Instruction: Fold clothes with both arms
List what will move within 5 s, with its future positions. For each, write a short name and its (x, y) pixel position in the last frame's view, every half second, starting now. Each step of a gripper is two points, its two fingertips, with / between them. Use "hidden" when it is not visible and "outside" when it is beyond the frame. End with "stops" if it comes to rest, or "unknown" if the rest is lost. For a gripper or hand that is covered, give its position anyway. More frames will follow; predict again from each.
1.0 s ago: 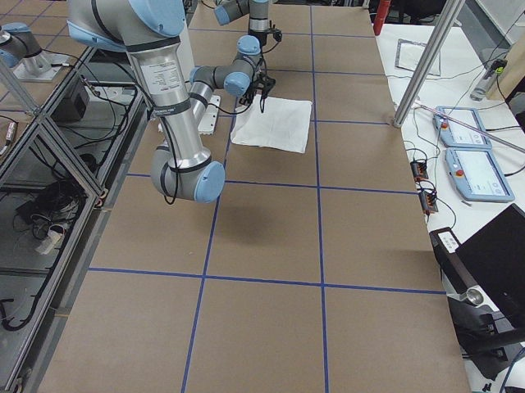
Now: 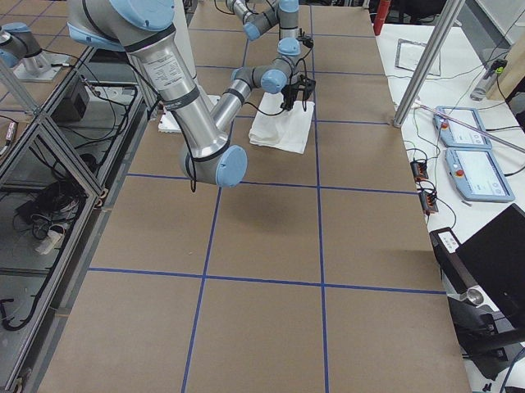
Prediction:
robot's left gripper: (289, 83)/(289, 83) (297, 90)/(298, 90) (302, 90)/(302, 90) (302, 89)/(304, 91) (303, 82)/(310, 88) (306, 72)/(312, 78) (317, 40)/(319, 47) (320, 6)/(320, 14) outside outside outside
robot's right gripper: (290, 113)/(289, 114) (297, 118)/(296, 119) (300, 119)/(299, 120) (303, 118)/(300, 124) (307, 111)/(300, 124) (307, 110)/(302, 124) (324, 130)/(324, 146) (331, 175)/(335, 197) (312, 210)/(317, 235) (304, 210)/(309, 236) (295, 219)/(296, 246)

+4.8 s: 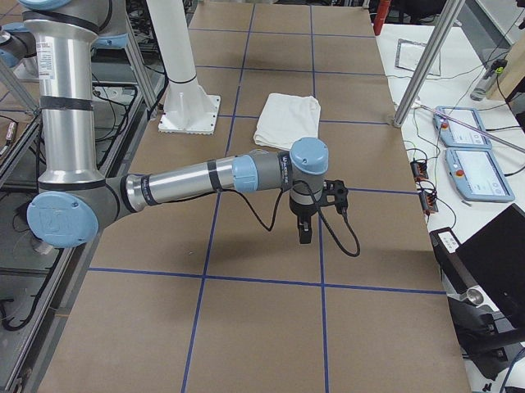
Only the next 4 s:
robot's right gripper: (300, 214)/(303, 240) (286, 231)/(284, 258) (280, 244)/(276, 273) (280, 248)/(277, 276) (283, 248)/(280, 277) stops

